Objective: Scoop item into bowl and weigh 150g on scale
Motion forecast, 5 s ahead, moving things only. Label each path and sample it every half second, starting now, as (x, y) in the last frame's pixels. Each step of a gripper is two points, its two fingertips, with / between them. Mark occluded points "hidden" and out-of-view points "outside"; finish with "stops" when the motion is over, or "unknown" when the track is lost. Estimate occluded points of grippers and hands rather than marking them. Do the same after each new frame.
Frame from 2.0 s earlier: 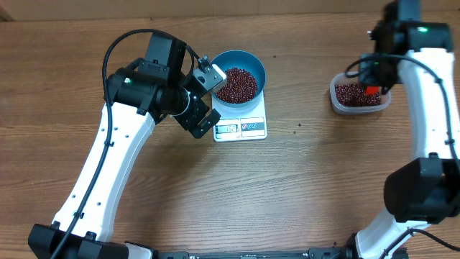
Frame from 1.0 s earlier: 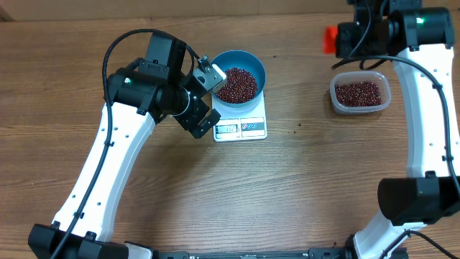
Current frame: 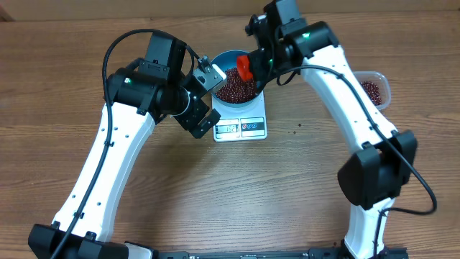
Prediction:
red measuring scoop with blue handle tip: (249, 67) (251, 69) (248, 72) (244, 76) (250, 72) (252, 68) (254, 63) (252, 64) (250, 65) (258, 60) (260, 58)
robot's right gripper: (253, 69)/(253, 69) (254, 71)/(254, 71) (250, 75)/(250, 75) (246, 77)/(246, 77) (257, 71)/(257, 71) (259, 66)/(259, 66) (263, 62)/(263, 62) (256, 67)/(256, 67) (254, 68)/(254, 68) (267, 60)/(267, 60) (268, 59)/(268, 59)

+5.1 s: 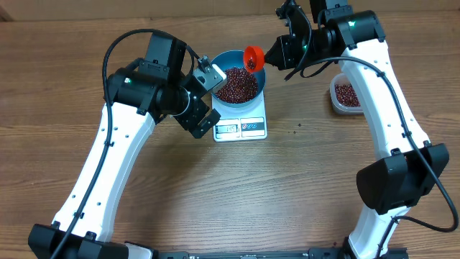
red measuring scoop with blue handle tip: (259, 58) (259, 59) (254, 62) (253, 63) (252, 62) (251, 61) (250, 62) (249, 62) (251, 61) (253, 59) (266, 52)
robot's right gripper: (268, 59)/(268, 59) (265, 61)/(266, 61) (257, 66)/(257, 66) (258, 66)/(258, 66) (257, 66)/(257, 66) (256, 64)/(256, 64) (255, 64)/(255, 64) (257, 63)/(257, 63) (256, 63)/(256, 63) (266, 57)/(266, 57) (281, 52)/(281, 52)

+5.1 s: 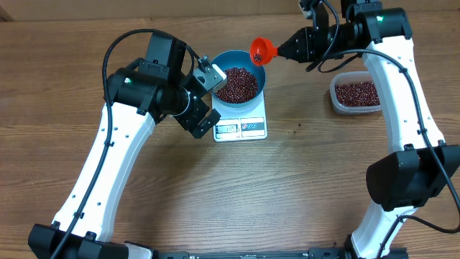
red measuring scoop with blue handle tip: (269, 51) (255, 62) (251, 63) (253, 61) (258, 60) (270, 53) (278, 52) (303, 50) (377, 70) (379, 81) (369, 79)
robot's right gripper: (281, 52)/(281, 52) (261, 64)/(261, 64) (258, 67)/(258, 67) (254, 68)/(254, 68) (264, 62)/(264, 62) (284, 52)/(284, 52) (283, 53)/(283, 53) (318, 51)/(318, 51) (382, 69)/(382, 69) (378, 77)/(378, 77) (369, 74)/(369, 74)

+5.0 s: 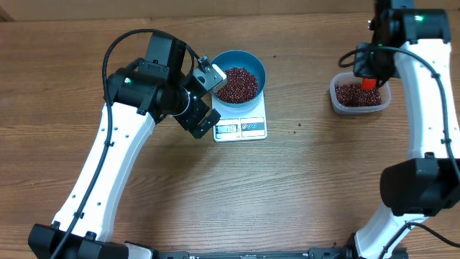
red measuring scoop with blue handle tip: (369, 79) (366, 85) (362, 92) (363, 97) (365, 103) stops
robot's right gripper: (369, 74)/(369, 74) (379, 82)/(379, 82) (367, 90)/(369, 91) (365, 95)/(372, 100) (363, 99)/(391, 117) (375, 91)/(406, 111) (357, 88)/(395, 102) (349, 94)/(383, 118) (354, 70)/(396, 75) (352, 96)/(400, 88) (337, 135)/(380, 126)

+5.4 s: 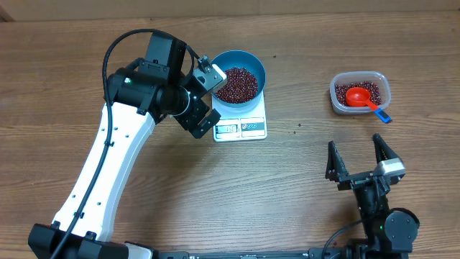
robot's left gripper: (191, 94)/(217, 121) (192, 94)/(217, 121) (191, 94)/(217, 121) (191, 94)/(217, 121) (191, 90)/(217, 118) (157, 68)/(191, 97) (140, 102)/(178, 129) (149, 134)/(184, 157) (154, 145)/(184, 166) (148, 145)/(181, 164) (132, 147)/(171, 156)
robot's right gripper: (332, 142)/(372, 135) (327, 147)/(364, 141) stops

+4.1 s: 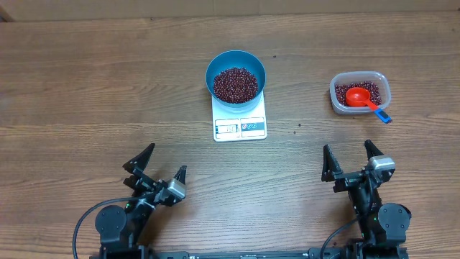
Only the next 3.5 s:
robot's left gripper: (154, 145)/(183, 166) (146, 145)/(181, 163) (127, 147)/(167, 153) (115, 152)/(155, 151) stops

